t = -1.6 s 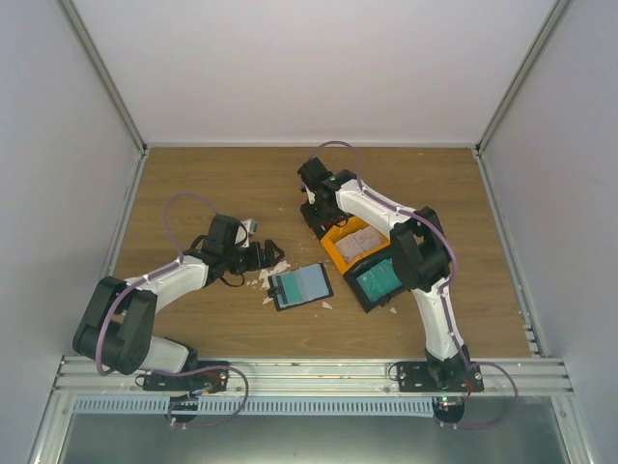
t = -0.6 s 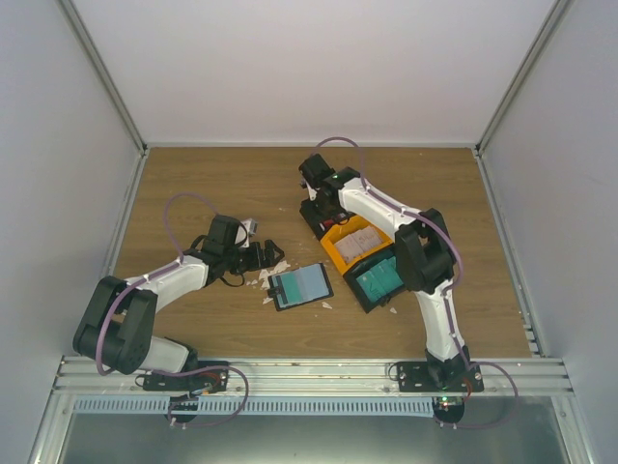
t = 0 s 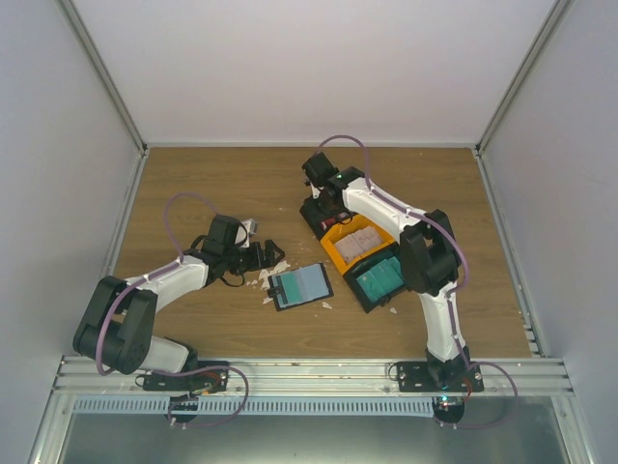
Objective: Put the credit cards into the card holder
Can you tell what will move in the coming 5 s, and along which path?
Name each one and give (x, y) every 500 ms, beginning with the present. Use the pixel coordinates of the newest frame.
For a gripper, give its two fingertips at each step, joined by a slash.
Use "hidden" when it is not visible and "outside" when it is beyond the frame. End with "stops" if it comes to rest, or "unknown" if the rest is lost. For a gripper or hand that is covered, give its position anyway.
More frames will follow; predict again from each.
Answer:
red and white credit card: hidden hidden hidden (308, 229) (303, 237) (298, 249) (291, 265) (289, 276) (291, 284) (294, 285) (298, 281)
robot's left gripper: (257, 261)/(283, 254) (258, 261)/(284, 254) (263, 245)/(286, 240) (268, 234)/(282, 236) (283, 246)/(285, 248) (293, 253)/(294, 254) (289, 259)/(289, 259) (283, 287)/(283, 286) (287, 294)/(287, 294) (290, 294)/(291, 294) (293, 293)/(294, 292)
robot's right gripper: (320, 214)/(320, 214) (326, 210)/(326, 210) (329, 194)/(329, 194) (318, 225)/(318, 225) (315, 237)/(315, 237) (310, 241)/(310, 241) (312, 249)/(323, 247) (316, 285)/(332, 280) (321, 288)/(332, 284) stops

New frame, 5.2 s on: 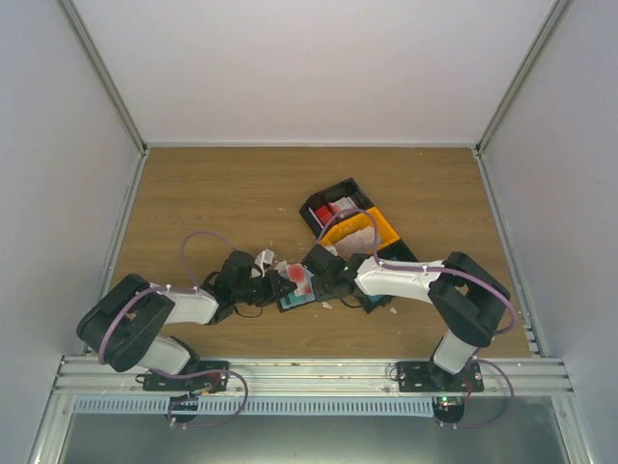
red and white credit card: (299, 279) (295, 280) (293, 285) (296, 284) (298, 283) (302, 284) (308, 282) (311, 281) (315, 281) (320, 280) (326, 281)
black folding card holder: (303, 286) (303, 286) (303, 286) (303, 286) (303, 286) (303, 286) (305, 285) (308, 284) (311, 284) stops
robot's left gripper: (295, 286)/(296, 286) (291, 286)/(292, 286) (288, 292)/(289, 291) (293, 290)/(293, 290) (294, 290)/(295, 290) (298, 292)/(298, 292) (304, 290)/(304, 289) (308, 289)/(308, 288) (311, 288)/(312, 288) (315, 287)/(316, 287) (318, 288)/(318, 288)
robot's right gripper: (322, 288)/(329, 286) (322, 288)/(328, 286) (323, 287)/(327, 286) (323, 287)/(327, 286) (323, 287)/(327, 286) (322, 288)/(327, 286) (318, 285)/(335, 282) (316, 284)/(334, 282) (312, 284)/(335, 282) (317, 280)/(346, 277) (311, 276)/(340, 274)

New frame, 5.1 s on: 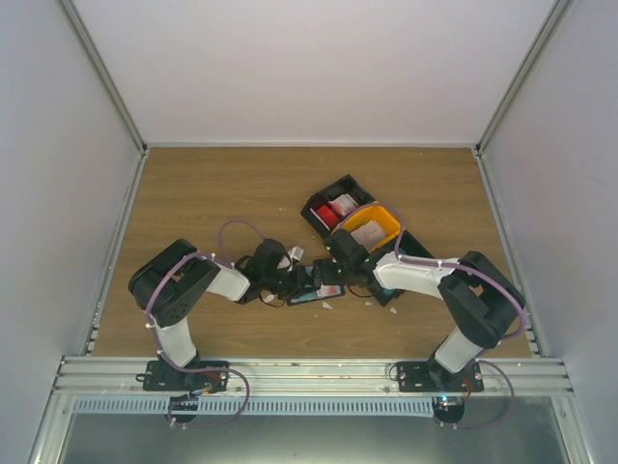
robot's left gripper: (319, 288)/(320, 287) (321, 288)/(321, 287) (314, 295)/(325, 292) (298, 289)/(316, 288) (262, 269)/(282, 265) (246, 285)/(264, 277) (251, 290)/(264, 283) (251, 289)/(264, 283) (252, 288)/(267, 281) (265, 290)/(279, 282) (289, 289)/(303, 285)
robot's right gripper: (311, 275)/(339, 274) (311, 274)/(339, 274) (316, 274)/(343, 275) (317, 278)/(345, 278) (302, 273)/(328, 271) (281, 282)/(303, 279) (275, 280)/(290, 279) (280, 281)/(281, 281) (291, 272)/(292, 272) (331, 277)/(332, 277) (339, 278)/(352, 277)

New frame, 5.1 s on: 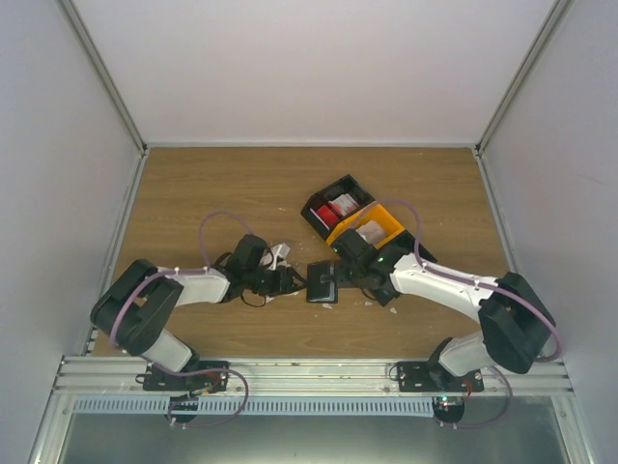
black folding card holder: (322, 283) (322, 283) (322, 283) (324, 284) (326, 285) (317, 273) (301, 228) (297, 188) (305, 189) (307, 190) (317, 182)
robot's left gripper: (295, 287)/(307, 284) (303, 288)/(310, 287) (304, 288)/(314, 286) (310, 289)/(319, 286) (316, 288)/(324, 285) (314, 281)/(316, 281) (291, 226)/(294, 227) (286, 191)/(289, 195) (294, 196)/(296, 200) (297, 196)/(298, 199) (274, 178)/(296, 200)
robot's right gripper: (337, 274)/(352, 274) (328, 268)/(338, 267) (328, 280)/(333, 279) (332, 279)/(336, 279) (334, 281)/(337, 281) (333, 273)/(347, 274) (330, 222)/(345, 224) (315, 196)/(322, 204) (308, 187)/(311, 201) (309, 196)/(311, 202) (320, 191)/(320, 193)

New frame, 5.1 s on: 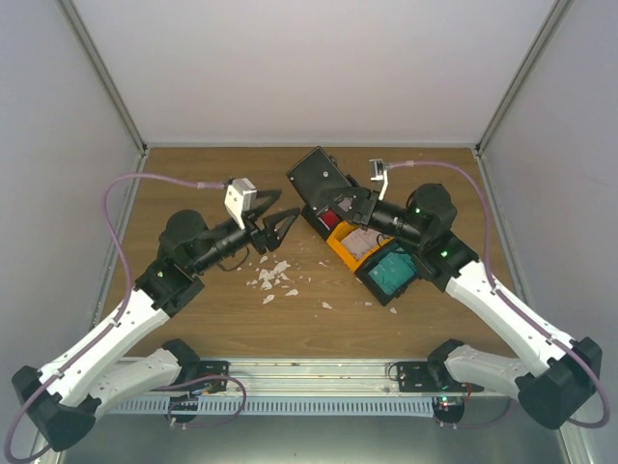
black folding card holder: (320, 180) (312, 210) (300, 232) (310, 271) (312, 289) (308, 293) (307, 293) (307, 292) (304, 290) stops
robot's left gripper: (280, 192)/(299, 210) (297, 232)/(303, 234) (293, 235)/(295, 235) (300, 269)/(302, 269) (308, 292)/(313, 291) (284, 287)/(300, 286) (283, 292)/(297, 291) (282, 293)/(296, 293) (279, 297)/(296, 295) (278, 299)/(294, 296) (283, 298)/(295, 296)
robot's right gripper: (323, 193)/(324, 195) (317, 222)/(317, 223) (304, 243)/(304, 244) (326, 258)/(345, 260) (331, 274)/(347, 273) (321, 286)/(335, 283) (322, 289)/(328, 287) (326, 287)/(326, 287) (319, 281)/(320, 281) stops

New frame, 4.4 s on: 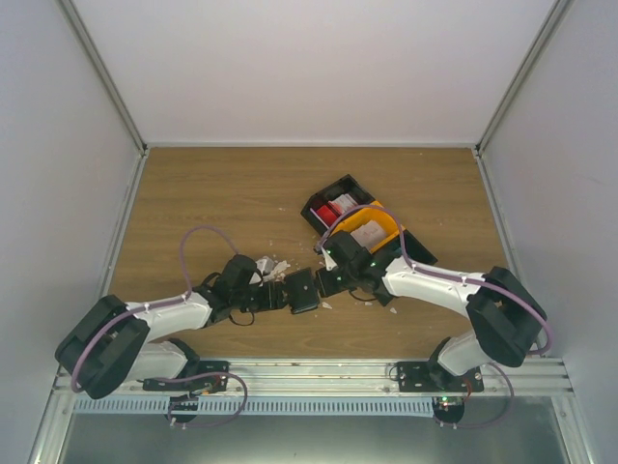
robot's right gripper: (316, 283)/(316, 283) (316, 283)/(316, 283) (309, 287)/(310, 287) (307, 289)/(308, 289) (305, 289)/(305, 289) (305, 290)/(305, 290) (303, 290)/(305, 289) (303, 289)/(307, 287) (305, 288)/(305, 287) stops

